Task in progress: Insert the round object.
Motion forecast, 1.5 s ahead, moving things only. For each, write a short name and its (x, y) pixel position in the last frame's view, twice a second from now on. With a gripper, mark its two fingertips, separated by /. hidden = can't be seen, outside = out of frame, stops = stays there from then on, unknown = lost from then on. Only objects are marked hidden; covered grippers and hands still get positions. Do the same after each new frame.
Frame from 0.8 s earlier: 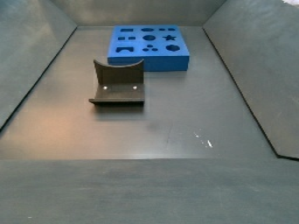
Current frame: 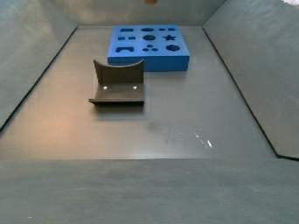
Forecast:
brown cylindrical peg: (151, 1) (146, 11) (149, 18) (150, 22)
robot gripper: outside (139, 0)/(156, 1) (141, 8)/(157, 9) (142, 15)/(159, 15)

